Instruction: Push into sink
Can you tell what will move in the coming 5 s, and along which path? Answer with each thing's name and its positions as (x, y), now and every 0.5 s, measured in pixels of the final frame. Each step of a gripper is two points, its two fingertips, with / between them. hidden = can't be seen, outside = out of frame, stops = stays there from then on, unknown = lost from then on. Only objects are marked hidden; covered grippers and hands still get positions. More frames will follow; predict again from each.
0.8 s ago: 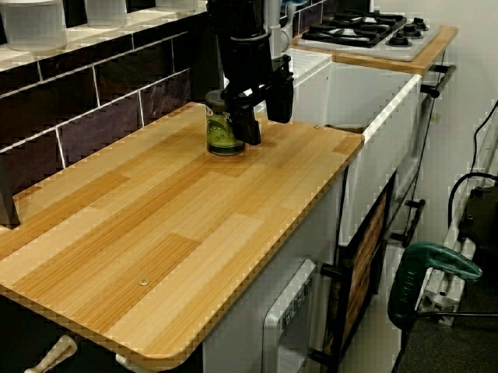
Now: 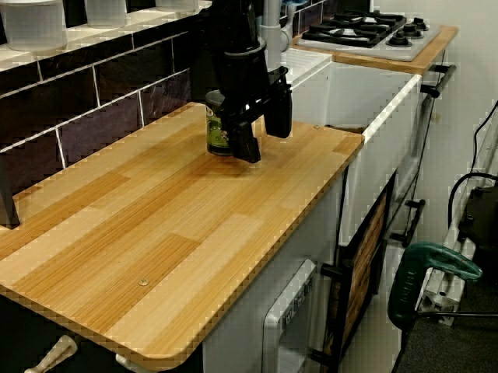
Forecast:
green can: (226, 123) (226, 123) (226, 123) (226, 123) (226, 123) (226, 123) (230, 115) (238, 105) (255, 100) hidden hidden
translucent plastic container: (106, 13) (106, 13) (106, 13) (106, 13) (106, 13) (106, 13) (112, 12) (118, 12) stops
black robot gripper: (253, 161)/(281, 137) (216, 158)/(252, 138) (179, 155)/(223, 140) (152, 152)/(202, 140) (163, 150)/(213, 137) (175, 147)/(224, 134) (191, 138)/(237, 126) (212, 129)/(255, 118) (251, 126)/(293, 114) (268, 121)/(310, 109) (271, 115)/(314, 104)

